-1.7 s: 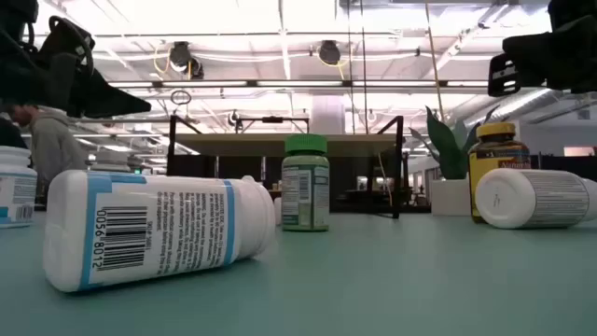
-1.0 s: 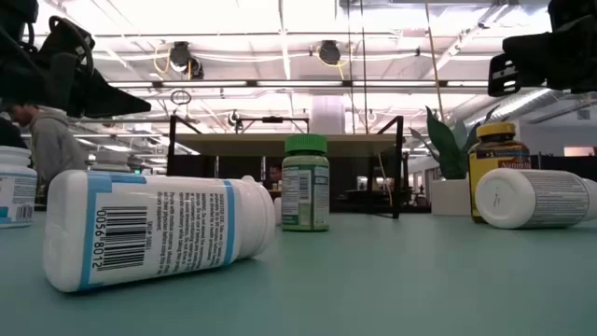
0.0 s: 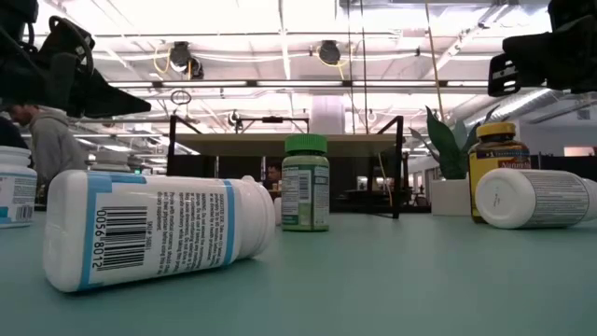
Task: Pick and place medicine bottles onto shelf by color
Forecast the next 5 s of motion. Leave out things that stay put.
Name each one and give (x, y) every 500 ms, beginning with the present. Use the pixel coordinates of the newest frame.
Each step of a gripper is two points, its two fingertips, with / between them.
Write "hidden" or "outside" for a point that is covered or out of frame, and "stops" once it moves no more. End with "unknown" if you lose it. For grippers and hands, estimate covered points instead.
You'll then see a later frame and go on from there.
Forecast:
robot's left gripper: (152, 108)/(152, 108) (152, 109)/(152, 108) (152, 108)/(152, 108) (152, 109)/(152, 108) (155, 91)/(155, 90) (154, 63)/(154, 61) (160, 100)/(161, 100) (164, 138)/(165, 137) (178, 85)/(180, 82) (179, 79)/(183, 72) (180, 103)/(183, 98)
robot's right gripper: (506, 61)/(506, 61) (506, 61)/(506, 61) (506, 60)/(506, 60) (506, 58)/(506, 58) (482, 16)/(482, 16) (456, 48)/(456, 48) (444, 80)/(444, 83) (450, 39)/(450, 47) (452, 77)/(463, 82) (437, 47)/(442, 60) (454, 25)/(456, 43)

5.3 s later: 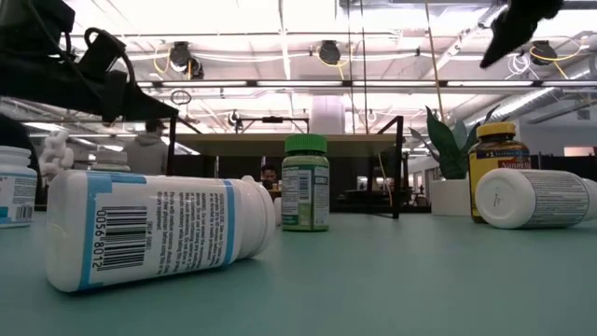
amber bottle with yellow cap and label: (499, 175) (499, 175) (499, 175) (495, 175) (486, 174) (482, 174) (472, 175) (467, 175) (463, 173) (459, 172) (419, 110)
robot's left gripper: (176, 113)/(181, 112) (177, 120)/(179, 120) (176, 121)/(178, 118) (178, 111)/(180, 110) (180, 102)/(183, 99) (180, 103)/(184, 99) (179, 106)/(183, 101) (179, 111)/(183, 106) (179, 109)/(183, 106) (179, 110)/(183, 104) (180, 105)/(184, 98)
robot's right gripper: (489, 56)/(482, 70) (495, 106)/(491, 112) (488, 117)/(484, 122) (501, 141)/(492, 143) (497, 135)/(493, 137) (498, 135)/(495, 137) (479, 123)/(471, 130) (463, 136)/(460, 139) (455, 140)/(452, 143) (449, 136)/(448, 140) (411, 56)/(414, 67)

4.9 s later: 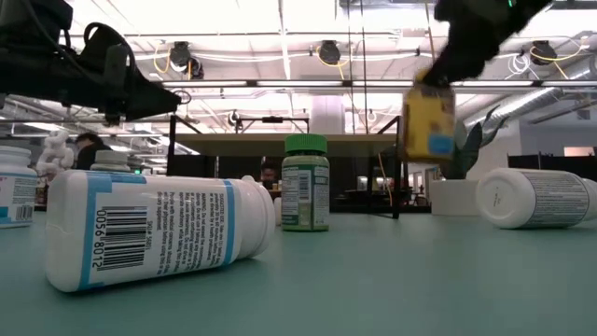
amber bottle with yellow cap and label: (428, 119) (381, 74) (355, 81) (350, 107) (351, 113) stops
robot's left gripper: (179, 107)/(184, 100) (180, 101)/(184, 93) (180, 108)/(183, 101) (180, 107)/(183, 101) (180, 108)/(183, 101) (180, 108)/(184, 100) (181, 101)/(184, 91) (181, 95)/(184, 88) (181, 94)/(184, 88) (182, 107)/(185, 101) (185, 107)/(188, 101)
robot's right gripper: (420, 75)/(422, 85) (373, 24)/(379, 32) (341, 52)/(350, 53) (345, 95)/(352, 98) (346, 80)/(355, 87) (384, 42)/(392, 59) (479, 109)/(490, 134) (569, 115)/(581, 142) (589, 150)/(552, 160) outside/(561, 183) outside/(560, 200)

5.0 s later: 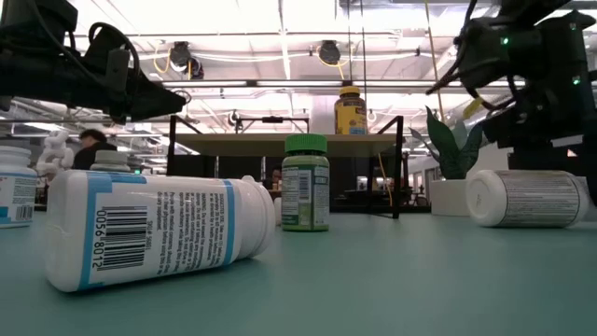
white bottle with magenta label: (531, 199) (508, 188) (458, 127) (383, 48) (358, 36) (342, 25) hidden hidden (326, 0) stops
robot's left gripper: (185, 107)/(188, 101) (188, 97)/(191, 89) (224, 80)/(228, 70) (283, 35)/(284, 2) (316, 57)/(320, 17) (318, 53)/(316, 1) (324, 9)/outside outside (327, 17)/outside (342, 20)/outside (364, 23)/outside
robot's right gripper: outside/(560, 200) (576, 216)/(547, 207) (486, 136)/(464, 121) (396, 57)/(383, 30) (374, 57)/(360, 31) (359, 50)/(342, 23) (330, 12)/outside (322, 2)/outside (325, 13)/outside (323, 6)/outside outside

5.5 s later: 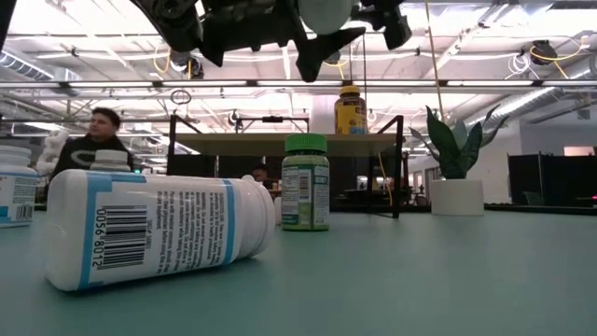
white bottle with magenta label: (328, 6) (333, 11) (334, 24) (338, 31) (341, 26) (341, 26) (341, 26) (341, 25) (344, 37) (346, 49) (349, 61)
robot's left gripper: (364, 29)/outside (363, 27)/outside (360, 33)/outside (358, 56)/(358, 37) (362, 44)/(361, 29) (361, 48)/(361, 35) (361, 46)/(361, 32) (362, 45)/(361, 31) (358, 55)/(363, 35) (307, 70)/(319, 54) (303, 79)/(313, 64)
robot's right gripper: (336, 20)/outside (341, 20)/outside (346, 26)/outside outside outside outside outside outside outside (347, 26)/(349, 40) (354, 28)/(358, 41)

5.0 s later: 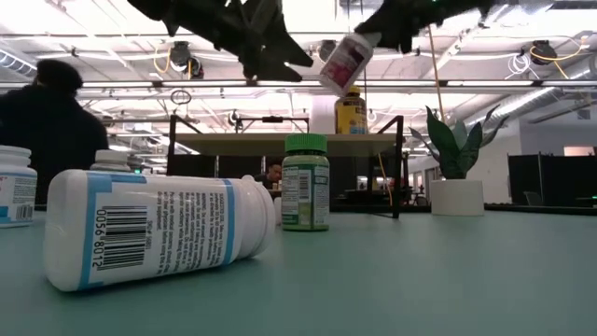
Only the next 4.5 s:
white bottle with magenta label: (349, 61) (354, 86) (359, 106) (361, 106) (361, 106) (361, 106) (357, 106) (353, 106) stops
robot's right gripper: (354, 28)/(358, 41) (348, 60)/(354, 69) (351, 85)/(357, 91) (351, 85)/(357, 91) (352, 73)/(359, 81) (378, 76)/(385, 85) (369, 102)/(374, 109) (365, 106)/(371, 111) (359, 90)/(360, 100) (334, 107)/(341, 111)

